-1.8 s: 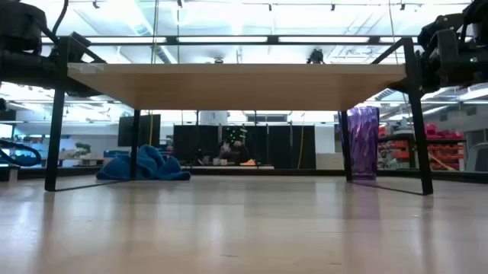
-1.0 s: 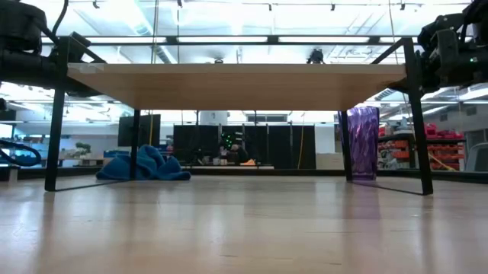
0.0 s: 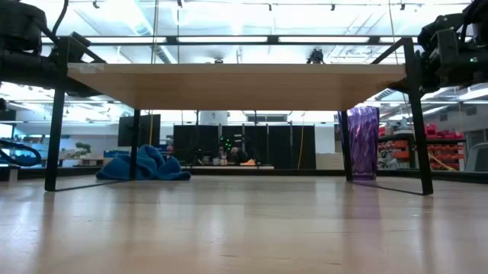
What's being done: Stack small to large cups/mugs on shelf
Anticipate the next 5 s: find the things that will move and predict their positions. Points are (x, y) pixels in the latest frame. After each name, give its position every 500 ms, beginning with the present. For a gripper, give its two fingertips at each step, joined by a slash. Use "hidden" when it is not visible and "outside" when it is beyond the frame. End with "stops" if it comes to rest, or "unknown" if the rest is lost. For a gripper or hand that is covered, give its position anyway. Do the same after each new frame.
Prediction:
robot's left gripper: (128, 88)/(128, 88) (127, 88)/(128, 88) (127, 87)/(128, 87) (128, 86)/(128, 86) (128, 86)/(128, 86) (127, 86)/(128, 85) (128, 76)/(128, 76) stops
robot's right gripper: (379, 80)/(379, 81) (379, 80)/(379, 81) (379, 80)/(379, 81) (379, 76)/(379, 77) (381, 49)/(381, 50) (391, 19)/(390, 21) outside outside (384, 42)/(385, 42) (391, 91)/(392, 91) (391, 101)/(392, 101)

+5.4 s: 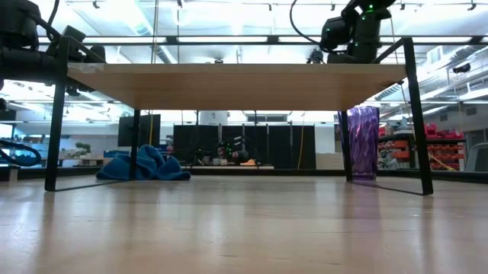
purple faceted cup: (362, 143) (362, 143) (362, 143) (362, 143) (353, 130) (335, 84) (315, 21) (295, 7) (313, 20) (317, 26) (322, 31)
robot's right gripper: (367, 103)/(368, 103) (369, 103)/(377, 103) (376, 117)/(385, 117) (376, 121)/(382, 121) (376, 117)/(377, 117) (358, 64)/(358, 64) (343, 2)/(343, 2) outside outside outside (340, 6)/(341, 7)

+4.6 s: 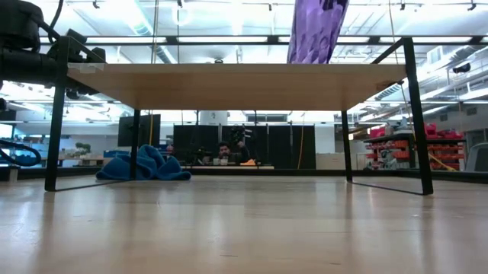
robot's right gripper: outside (340, 6)/(341, 7) (342, 3)/(343, 6) (342, 2)/(344, 7) outside/(345, 9) outside outside outside outside outside outside

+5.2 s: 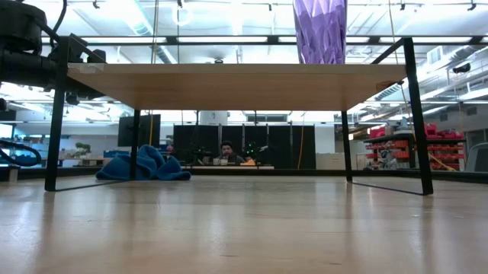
yellow mug: hidden hidden hidden hidden (446, 129) (424, 131) (409, 132) (408, 132) (404, 132) stops

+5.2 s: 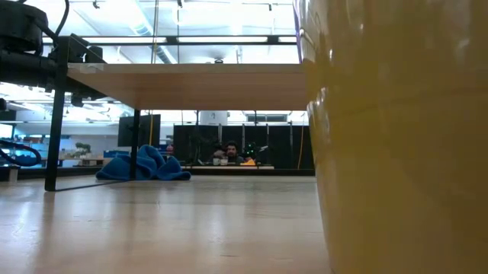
yellow mug: (403, 132) (403, 132) (403, 132) (403, 132) (404, 132) (403, 132) (403, 132) (403, 132) (407, 121) (338, 67) (193, 3)
robot's right gripper: outside outside outside outside/(306, 17) (315, 3)/(274, 43) outside/(270, 28) (318, 7)/(285, 39) (317, 16)/(288, 44) (303, 29)/(298, 33) outside outside

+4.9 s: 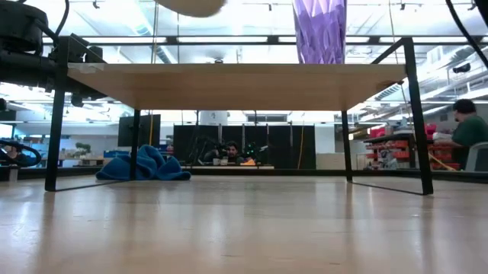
yellow mug: (191, 2) (204, 5) (232, 16) (248, 28) (248, 33) (253, 35) (248, 35) stops
robot's right gripper: outside outside (256, 3)/(257, 4) (266, 14)/(267, 14) (260, 28)/(260, 29) (267, 28)/(267, 29) (259, 32)/(260, 33) (260, 35)/(261, 35) (264, 35)/(265, 36) (262, 33)/(265, 36) (257, 29)/(260, 32)

